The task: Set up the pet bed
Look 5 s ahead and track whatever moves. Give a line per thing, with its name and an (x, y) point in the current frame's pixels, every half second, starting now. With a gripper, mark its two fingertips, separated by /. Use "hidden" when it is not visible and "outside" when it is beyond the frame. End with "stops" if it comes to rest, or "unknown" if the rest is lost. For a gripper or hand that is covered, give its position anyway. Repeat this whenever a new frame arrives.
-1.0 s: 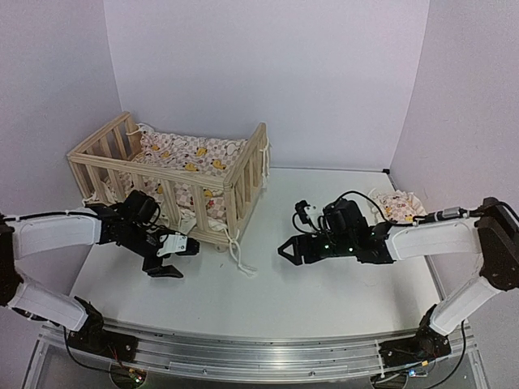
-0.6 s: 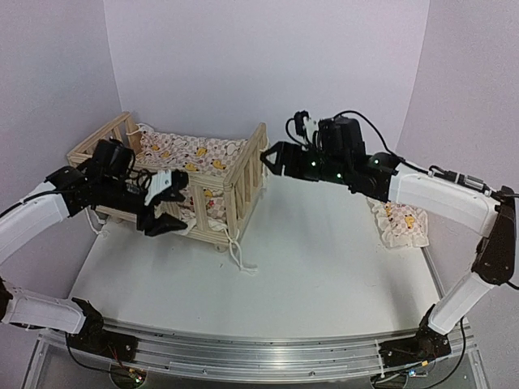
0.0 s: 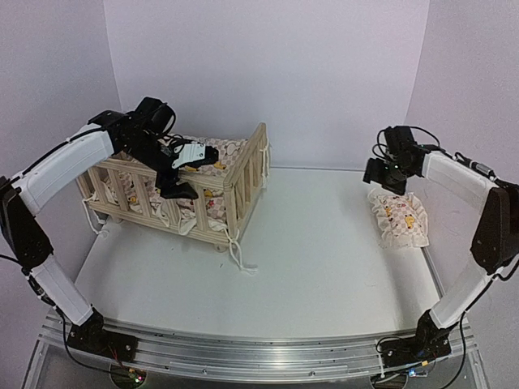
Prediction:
wooden pet bed: (174, 179) (165, 191) (191, 193) stops
small ruffled pillow: (399, 217) (399, 217) (398, 215) (392, 199) (338, 135) (264, 116) (236, 152) (203, 136) (162, 139) (135, 166) (135, 169)
robot's left gripper: (198, 167)/(196, 198) (208, 197)/(207, 202) (250, 198)/(250, 203) (265, 188)/(261, 206) (242, 87)/(248, 128) (233, 58)/(243, 100) (225, 123)/(228, 161) (217, 127)/(217, 129) (134, 146)/(134, 146) (127, 164)/(127, 165) (111, 140)/(132, 153)
robot's right gripper: (363, 178)/(387, 187) (399, 201)/(420, 210) (398, 218)/(418, 225) (400, 226)/(401, 226) (361, 126)/(361, 126) (277, 133)/(278, 132) (266, 142)/(266, 140) (261, 138)/(273, 114) (266, 146)/(294, 112) (269, 146)/(298, 113) (265, 152)/(294, 119)

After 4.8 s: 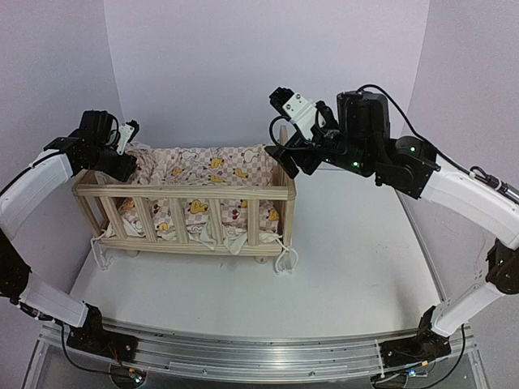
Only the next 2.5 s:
robot's left gripper: (117, 160)/(134, 168) (113, 130)/(127, 140) (122, 131)/(136, 139) (125, 204)/(131, 224) (125, 219)/(145, 234) (133, 225)/(157, 233)
robot's right gripper: (267, 149)/(296, 116) (264, 152)/(292, 120) (337, 136)/(372, 128) (363, 183)/(396, 182) (375, 236)/(405, 236) (380, 253)/(409, 254)

